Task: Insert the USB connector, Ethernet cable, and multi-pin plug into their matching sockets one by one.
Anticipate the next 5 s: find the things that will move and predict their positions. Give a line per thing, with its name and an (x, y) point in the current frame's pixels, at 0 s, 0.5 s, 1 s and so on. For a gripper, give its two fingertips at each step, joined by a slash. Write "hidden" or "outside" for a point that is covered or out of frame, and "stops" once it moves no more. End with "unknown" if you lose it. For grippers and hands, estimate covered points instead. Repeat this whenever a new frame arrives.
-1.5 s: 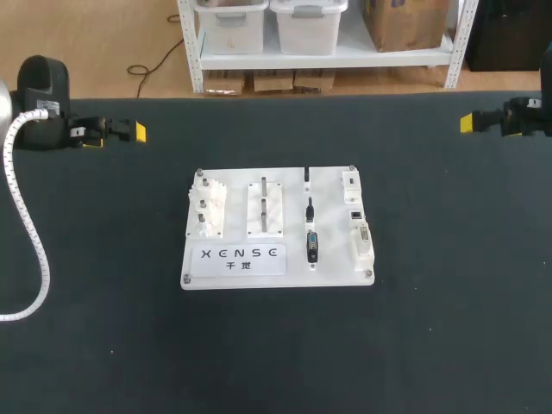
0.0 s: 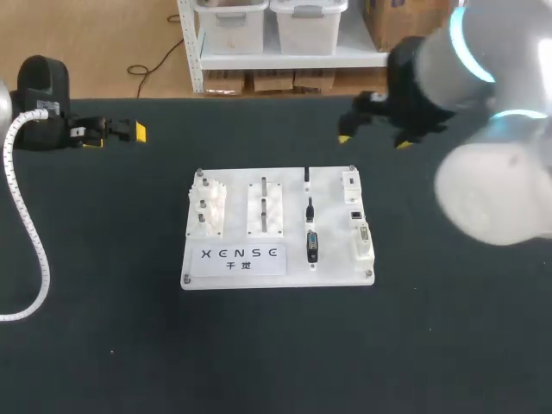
robot's right gripper: (348, 138)/(398, 143) (314, 140)/(367, 142) (311, 141)/(366, 141) (313, 148)/(367, 151) (300, 153)/(352, 157) (292, 167)/(343, 170) (287, 167)/(336, 169) (287, 170)/(336, 171) (297, 175)/(324, 176) (303, 172)/(318, 173) (307, 169)/(311, 169)

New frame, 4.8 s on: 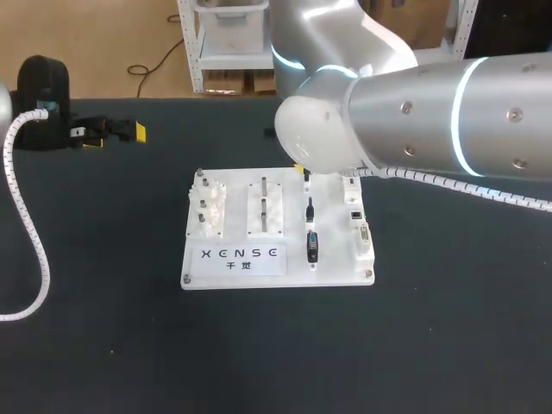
small black USB connector: (307, 173) (316, 166) (336, 163) (350, 169) (351, 171) (352, 174) hidden (352, 176) hidden hidden hidden
robot's right gripper: (307, 171)/(311, 171) (308, 162)/(312, 162) (340, 162)/(345, 162) (353, 168)/(357, 168) (353, 169)/(357, 169) (351, 169)/(356, 169) (354, 174)/(359, 174) (324, 151)/(363, 155) (296, 196)/(349, 200) (291, 215)/(334, 216) (308, 214)/(316, 214)

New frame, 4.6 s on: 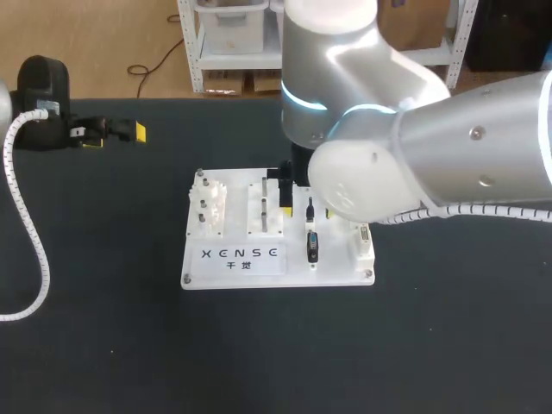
black Ethernet plug: (310, 210) (310, 205) (329, 200) (357, 202) (361, 203) (359, 203) stops
robot's right gripper: (294, 215)/(330, 215) (308, 213)/(315, 213) (329, 194)/(337, 194) (358, 204)/(366, 205) (359, 206)/(366, 207) (357, 206)/(365, 206) (356, 208)/(364, 208) (358, 213)/(366, 213) (341, 182)/(373, 183) (303, 198)/(359, 198) (295, 216)/(350, 215)

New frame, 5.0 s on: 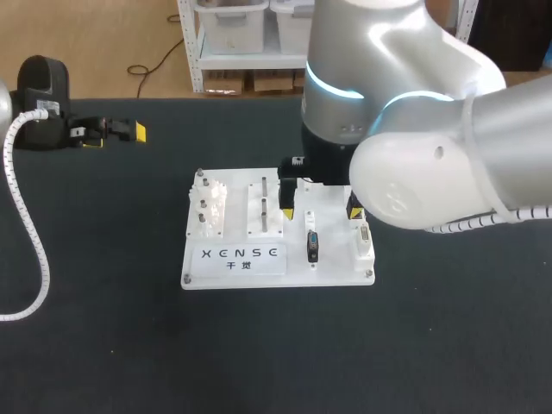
black and blue multi-pin plug: (312, 247) (312, 247) (312, 247) (312, 245) (312, 238) (317, 232) (338, 229) (360, 227) (368, 226) stops
robot's right gripper: (295, 216)/(350, 215) (297, 222)/(352, 222) (298, 236)/(342, 236) (306, 243)/(328, 242) (309, 245)/(318, 244) (314, 225)/(324, 225) (357, 212)/(368, 212) (366, 221)/(376, 221) stops

